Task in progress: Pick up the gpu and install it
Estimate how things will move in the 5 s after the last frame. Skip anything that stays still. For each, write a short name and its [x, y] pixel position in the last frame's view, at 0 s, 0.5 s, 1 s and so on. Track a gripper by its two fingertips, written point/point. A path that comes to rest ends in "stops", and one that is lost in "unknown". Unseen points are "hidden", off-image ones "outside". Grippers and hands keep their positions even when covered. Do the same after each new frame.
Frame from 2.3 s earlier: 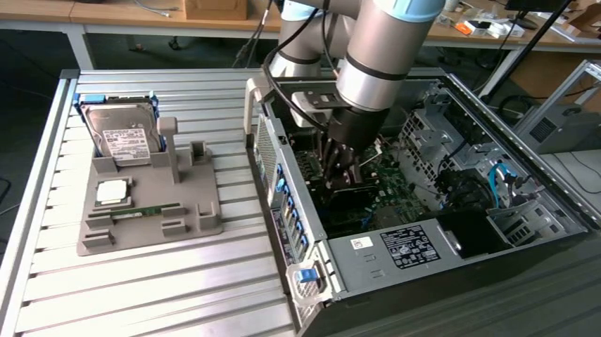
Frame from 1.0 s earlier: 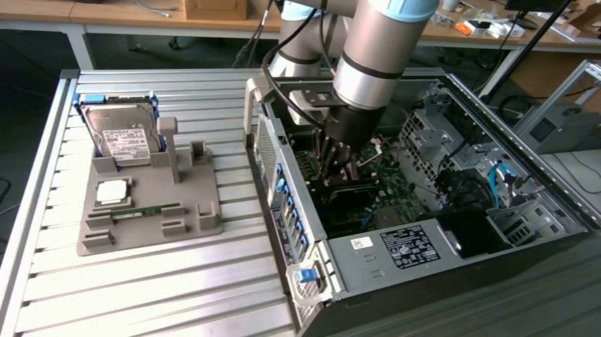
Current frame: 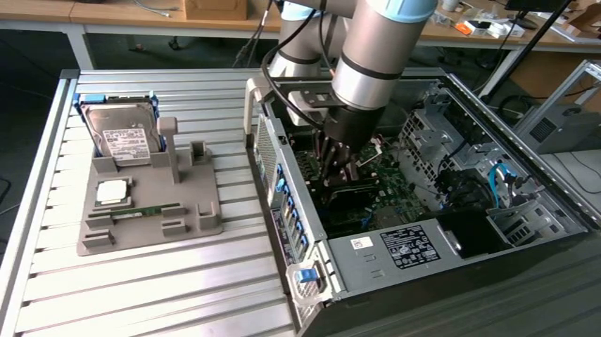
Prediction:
gripper: [321, 190]/[321, 190] [321, 191]/[321, 192] [321, 192]/[321, 192] [321, 191]/[321, 191] [323, 184]/[323, 184] [318, 184]/[318, 184] [310, 185]/[310, 185] [305, 186]/[306, 186] [302, 186]/[302, 186] stops

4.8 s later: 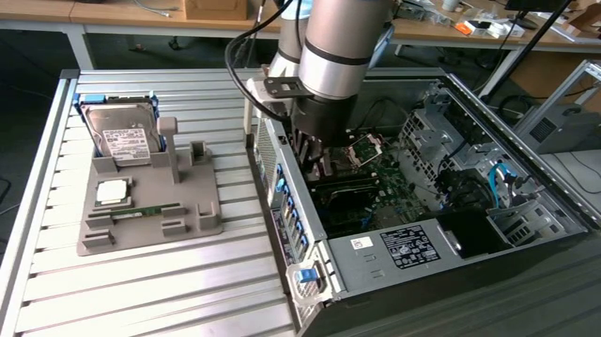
gripper: [299, 186]/[299, 187] [298, 187]/[298, 187] [302, 187]/[302, 187] [307, 187]/[307, 187] [314, 187]/[314, 187] [317, 188]/[317, 189] [318, 190]/[318, 190] [318, 191]/[319, 191] stops

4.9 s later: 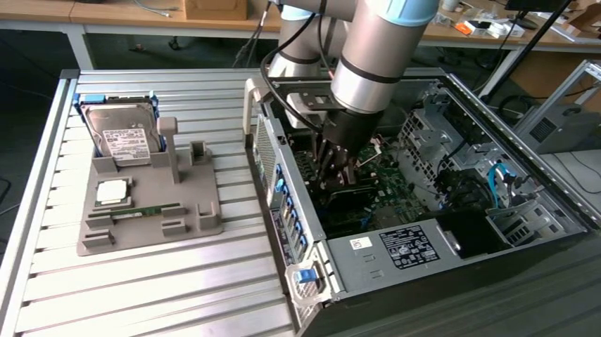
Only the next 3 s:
gripper: [318, 195]/[318, 195] [318, 196]/[319, 196] [319, 194]/[319, 195] [322, 189]/[322, 189] [330, 188]/[331, 188] [340, 186]/[341, 186] [357, 183]/[357, 184]

